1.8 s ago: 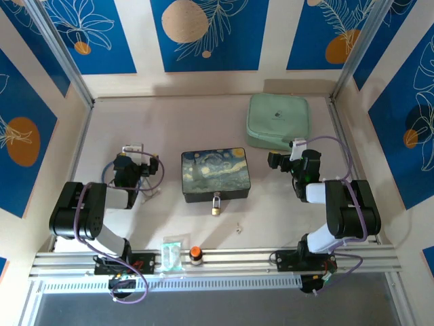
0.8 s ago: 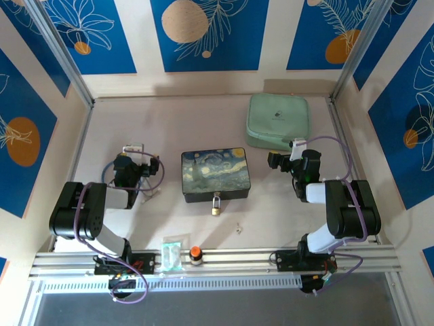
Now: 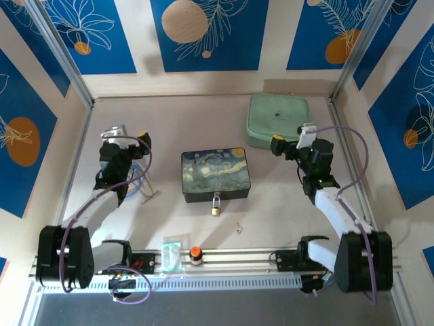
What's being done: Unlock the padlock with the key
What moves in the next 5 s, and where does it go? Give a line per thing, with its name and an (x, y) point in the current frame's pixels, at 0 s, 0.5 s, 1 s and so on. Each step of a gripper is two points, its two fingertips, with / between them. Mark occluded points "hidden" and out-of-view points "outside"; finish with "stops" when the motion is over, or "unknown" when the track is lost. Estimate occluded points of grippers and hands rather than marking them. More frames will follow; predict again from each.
small silver key: (239, 229) (239, 229) (239, 229) (239, 229) (239, 229) (238, 226) (236, 216) (233, 207) (231, 205) (229, 201) (226, 197)
robot's left gripper: (120, 138)/(143, 134) (156, 154)/(173, 148) (188, 183)/(208, 183) (193, 187)/(212, 186) (191, 189)/(211, 187) (191, 189)/(210, 187) (203, 189)/(216, 188) (218, 194)/(226, 195) (222, 196)/(228, 196) (223, 196)/(228, 195) (227, 196)/(227, 196)
robot's right gripper: (277, 136)/(300, 134) (262, 166)/(280, 170) (243, 216)/(257, 214) (233, 228)/(244, 225) (237, 230)/(245, 228) (241, 227)/(242, 227) (244, 221)/(244, 221) (236, 210)/(236, 210) (234, 207)/(234, 207) (232, 203)/(232, 203) (231, 203)/(231, 203)

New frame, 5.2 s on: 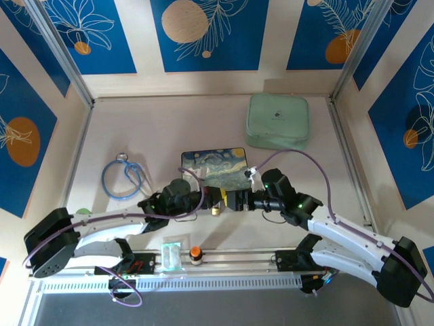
Starry Night tin box: (216, 175) (216, 175) (216, 175) (216, 175) (216, 175) (216, 175) (216, 175) (215, 174) (214, 173) (211, 167) (212, 170)
brass padlock: (216, 207) (216, 207) (216, 207) (216, 207) (216, 207) (216, 207) (216, 207) (216, 206) (218, 204) (222, 196) (220, 201)
small silver key: (224, 195) (224, 194) (223, 193) (222, 192) (233, 195) (239, 199) (241, 202) (242, 204) (238, 212) (233, 212) (230, 211)
robot's left gripper: (224, 192)/(224, 192) (220, 187)/(220, 187) (219, 183)/(220, 183) (213, 185)/(222, 185) (203, 197)/(215, 197) (207, 205)/(221, 206) (216, 207)/(221, 208) (219, 207)/(221, 207) (221, 205)/(222, 205) (224, 198)/(225, 197) (220, 203)/(221, 203)
robot's right gripper: (226, 198)/(238, 195) (223, 191)/(227, 188) (223, 191)/(223, 191) (225, 191)/(225, 191) (239, 197)/(239, 197) (243, 201)/(243, 201) (246, 204)/(246, 204) (246, 207)/(246, 207) (242, 213)/(242, 214) (235, 212)/(236, 212) (235, 209)/(235, 209)

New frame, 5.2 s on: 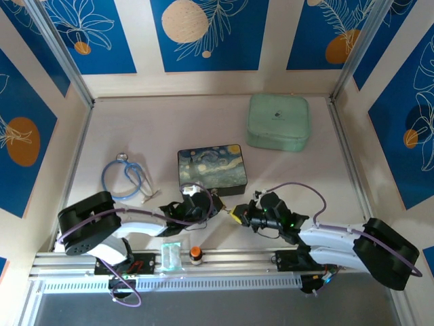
brass padlock: (219, 202) (218, 202) (218, 201) (218, 199) (218, 198) (219, 197) (220, 195) stops
small silver key: (229, 211) (229, 208) (230, 207) (229, 205) (229, 206) (231, 203) (231, 201) stops
robot's left gripper: (220, 203)/(221, 202) (218, 202)/(219, 202) (218, 202)/(219, 201) (218, 200)/(218, 199) (219, 199)/(219, 198) (220, 197)/(220, 195) (220, 196)/(221, 195) (221, 195)/(221, 194) stops
robot's right gripper: (232, 211)/(232, 211) (237, 207)/(238, 207) (235, 207)/(235, 207) (234, 206)/(234, 206) (234, 207)/(234, 207) (236, 203)/(236, 203) (236, 202)/(236, 202) stops

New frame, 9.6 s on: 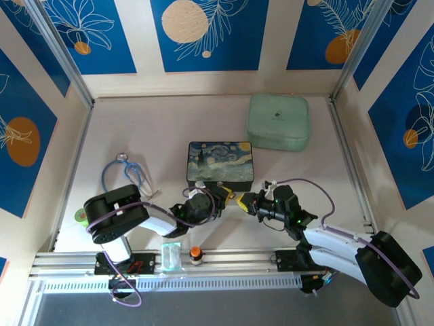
brass padlock: (228, 192) (228, 193) (228, 195) (227, 195) (227, 195) (225, 193) (223, 194) (221, 195) (218, 196) (214, 196) (212, 196)
small silver key: (236, 199) (236, 200) (235, 202) (233, 204) (233, 203) (230, 201) (229, 201) (227, 203) (223, 204) (218, 205) (214, 205)
robot's left gripper: (230, 193)/(230, 192) (228, 194)/(229, 193) (229, 196)/(230, 195) (227, 196)/(227, 195) (226, 196)/(227, 195) (225, 194)/(226, 193) (224, 195)/(225, 194) (222, 196)/(223, 195) (219, 199)/(220, 198) (214, 199)/(215, 199) (210, 199)/(214, 199)
robot's right gripper: (238, 198)/(238, 199) (236, 201)/(236, 201) (239, 194)/(249, 198) (233, 205)/(243, 201) (232, 204)/(236, 201) (231, 201)/(232, 200) (231, 200)/(234, 200) (232, 199)/(237, 199) (239, 194)/(247, 194) (242, 191)/(251, 192) (242, 191)/(251, 193)

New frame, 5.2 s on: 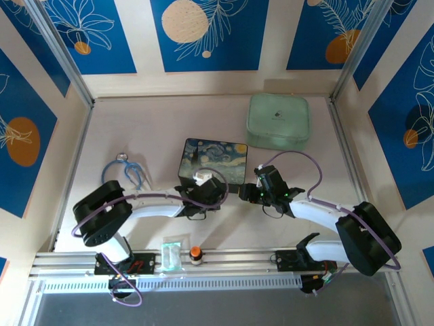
brass padlock: (212, 196) (210, 197) (205, 198) (205, 199) (205, 199) (205, 199) (205, 199) stops
small silver key: (213, 206) (209, 206) (203, 207) (203, 208) (203, 209) (202, 208) (201, 207) (199, 206) (195, 205) stops
robot's left gripper: (209, 199)/(214, 199) (203, 202)/(208, 203) (200, 204)/(206, 205) (204, 205)/(210, 207) (192, 186)/(218, 191) (179, 187)/(202, 185) (178, 189)/(200, 186) (179, 189)/(201, 186) (183, 189)/(195, 187) (180, 194)/(188, 193) (182, 194)/(191, 193)
robot's right gripper: (242, 192)/(251, 193) (242, 191)/(251, 193) (244, 193)/(253, 194) (243, 195)/(252, 196) (229, 199)/(248, 197) (206, 200)/(221, 196) (203, 204)/(213, 201) (203, 203)/(209, 202) (210, 205)/(214, 204) (216, 206)/(221, 205) (221, 206)/(226, 205)

